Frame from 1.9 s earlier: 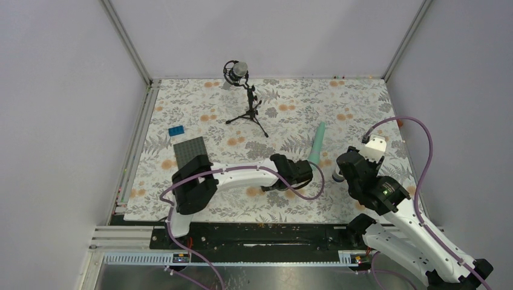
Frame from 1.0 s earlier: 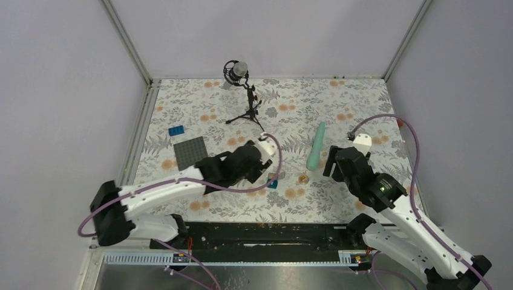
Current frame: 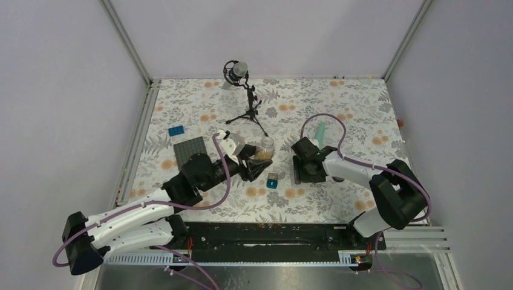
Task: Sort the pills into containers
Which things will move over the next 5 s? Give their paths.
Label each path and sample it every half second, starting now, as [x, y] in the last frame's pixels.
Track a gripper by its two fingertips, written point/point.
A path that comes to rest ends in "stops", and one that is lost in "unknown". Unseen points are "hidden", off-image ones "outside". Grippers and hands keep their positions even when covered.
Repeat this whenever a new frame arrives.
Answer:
clear pill bottle: [264, 150] [264, 152] [264, 155] [269, 164] [273, 172] [275, 175] stops
robot's left gripper: [263, 149]/[271, 160] [263, 152]/[271, 162] [262, 153]/[270, 163] [267, 162]/[272, 173] [273, 169]/[276, 181] [275, 172]/[277, 184] stops
robot's right gripper: [299, 182]/[314, 181] [299, 178]/[309, 177] [301, 165]/[311, 165] [291, 161]/[299, 157] [279, 166]/[285, 161] [281, 170]/[287, 166] [279, 174]/[285, 170] [274, 162]/[286, 163] [274, 162]/[289, 156] [270, 161]/[285, 155] [277, 151]/[295, 147]

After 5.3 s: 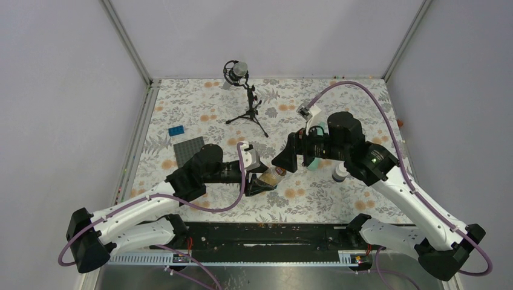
robot's right gripper: [272, 161]/[285, 150] [269, 162]/[280, 153] [282, 151]/[301, 145] [278, 178]/[285, 160] [277, 175]/[280, 165] [271, 159]/[284, 152] [275, 173]/[285, 156] [274, 175]/[277, 170] [260, 159]/[274, 156] [273, 178]/[280, 164] [274, 176]/[278, 169]

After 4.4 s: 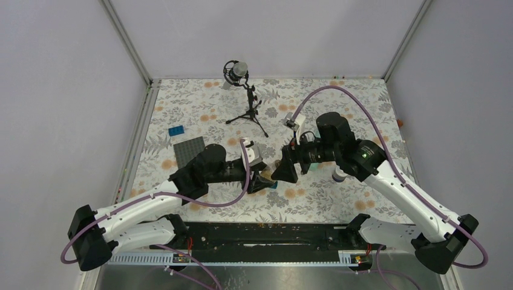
robot's left gripper: [271, 170]/[275, 183] [273, 178]/[274, 191] [268, 171]/[272, 183] [270, 169]/[274, 181] [271, 175]/[274, 188] [268, 170]/[271, 182] [268, 168]/[273, 180] [273, 179]/[274, 192] [273, 182]/[273, 195] [269, 174]/[272, 185] [268, 163]/[273, 174]
robot's right gripper: [271, 176]/[280, 162] [273, 177]/[280, 166] [266, 160]/[273, 158] [270, 161]/[284, 151] [277, 175]/[281, 168] [270, 164]/[278, 161] [271, 161]/[287, 151] [277, 184]/[286, 166] [278, 183]/[281, 175] [269, 169]/[277, 165] [263, 167]/[278, 160]

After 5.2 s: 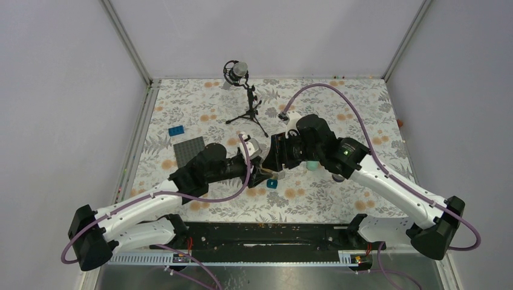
clear pill bottle: [272, 169] [277, 155] [284, 147] [291, 143] stops
robot's left gripper: [267, 163]/[273, 174] [258, 149]/[273, 168] [234, 148]/[254, 155] [242, 169]/[257, 170] [256, 174]/[262, 174] [264, 181]/[270, 181] [267, 182]/[272, 182] [270, 182]/[274, 183] stops
robot's right gripper: [263, 165]/[273, 161] [265, 158]/[277, 155] [286, 138]/[299, 138] [285, 140]/[300, 141] [293, 141]/[304, 141] [286, 171]/[292, 172] [281, 172]/[286, 172] [280, 174]/[282, 174] stops

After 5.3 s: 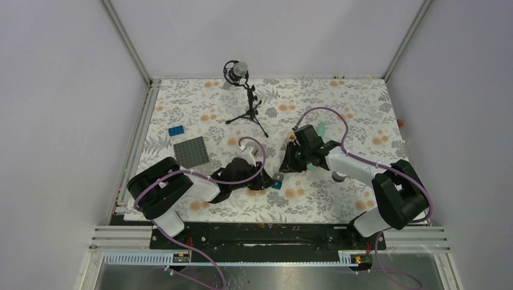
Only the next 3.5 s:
robot's left gripper: [272, 182]/[275, 182] [270, 179]/[276, 178] [273, 175]/[276, 175] [273, 175]/[274, 174] [267, 172]/[273, 170] [234, 149]/[253, 148] [182, 151]/[204, 150] unknown
robot's right gripper: [280, 170]/[283, 170] [281, 175]/[285, 176] [281, 176]/[284, 177] [281, 177]/[284, 177] [276, 164]/[283, 165] [305, 145]/[327, 146] [406, 152]/[435, 163] unknown

